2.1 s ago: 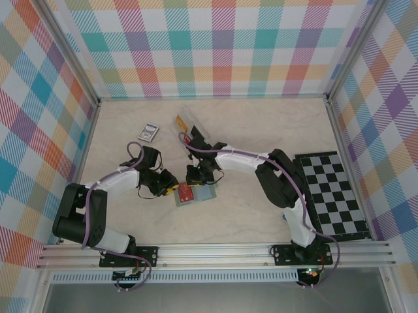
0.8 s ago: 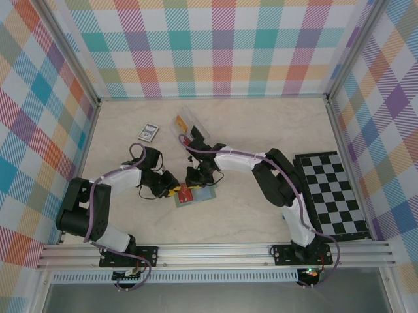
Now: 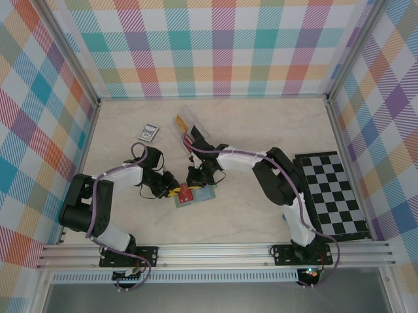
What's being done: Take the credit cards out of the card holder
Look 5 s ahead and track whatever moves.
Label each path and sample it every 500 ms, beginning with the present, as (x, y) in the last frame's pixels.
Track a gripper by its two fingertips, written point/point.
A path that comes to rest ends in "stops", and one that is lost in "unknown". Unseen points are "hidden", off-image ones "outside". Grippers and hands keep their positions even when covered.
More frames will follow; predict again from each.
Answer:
robot's right gripper: (189, 188)/(190, 188) (191, 187)/(192, 187) (192, 187)/(193, 187) (190, 188)/(193, 188) (191, 188)/(192, 188) (198, 187)/(198, 187) (189, 187)/(192, 188) stops

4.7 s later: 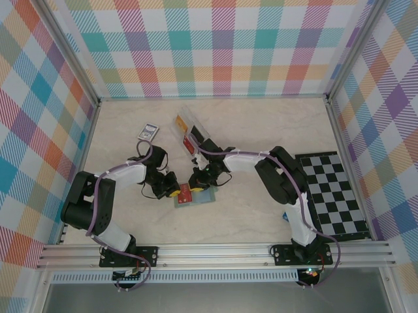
robot's right gripper: (189, 190)/(191, 190) (191, 190)/(191, 190) (192, 191)/(192, 191) (189, 191)/(191, 191) (188, 190)/(190, 190) (189, 190)/(190, 190) (189, 190)/(191, 190) (191, 190)/(191, 190) (194, 190)/(194, 190) (198, 189)/(198, 189) (195, 190)/(200, 190)

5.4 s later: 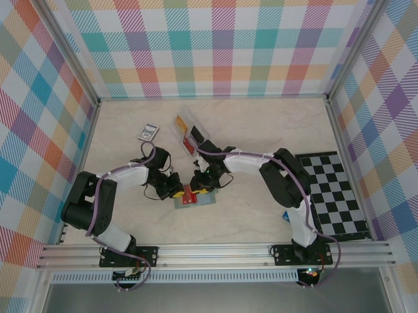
red credit card: (189, 194) (190, 194) (193, 187) (199, 171) (198, 162) (192, 159) (185, 156) (185, 142) (189, 145) stops
robot's left gripper: (183, 194)/(183, 194) (182, 194)/(183, 194) (174, 192)/(181, 189) (176, 181)/(191, 170) (192, 167)/(199, 157) (197, 159)/(198, 157) (184, 155)/(184, 155) (178, 142)/(178, 142) (185, 141)/(185, 141) (184, 143)/(189, 140) (183, 139)/(191, 134)
robot's right gripper: (192, 192)/(197, 193) (193, 193)/(194, 193) (201, 188)/(201, 188) (206, 170)/(206, 170) (204, 160)/(204, 160) (204, 158)/(205, 158) (213, 160)/(227, 167) (221, 166)/(241, 171) stops

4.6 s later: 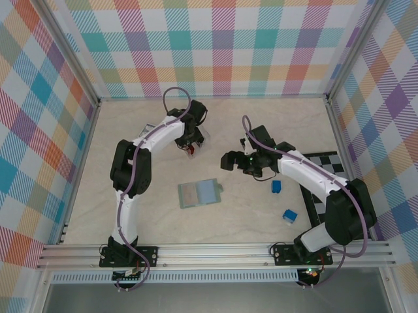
robot's left gripper: (185, 143)/(190, 140) (177, 139)/(186, 134) (153, 181)/(168, 170) (138, 189)/(155, 173) (146, 187)/(162, 171) (168, 183)/(175, 176) (182, 190)/(186, 186) (182, 192)/(184, 190) (184, 191)/(187, 188) (180, 189)/(183, 187) (181, 190)/(183, 188)
robot's right gripper: (223, 166)/(243, 171) (221, 168)/(241, 172) (193, 187)/(209, 186) (187, 198)/(204, 191) (194, 197)/(207, 192) (198, 195)/(207, 191) (198, 193)/(207, 191) (206, 189)/(217, 187) (212, 177)/(226, 177) (197, 185)/(203, 185) (198, 190)/(201, 190)

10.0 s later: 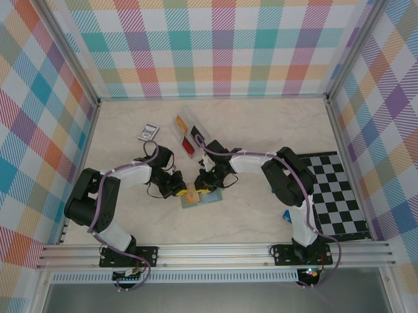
robot's right gripper: (196, 192)/(198, 192) (198, 191)/(198, 191) (202, 190)/(203, 190) (196, 194)/(199, 195) (195, 197)/(197, 198) (195, 197)/(196, 197) (194, 196)/(196, 197) (195, 197)/(195, 197) (202, 195)/(202, 195) stops

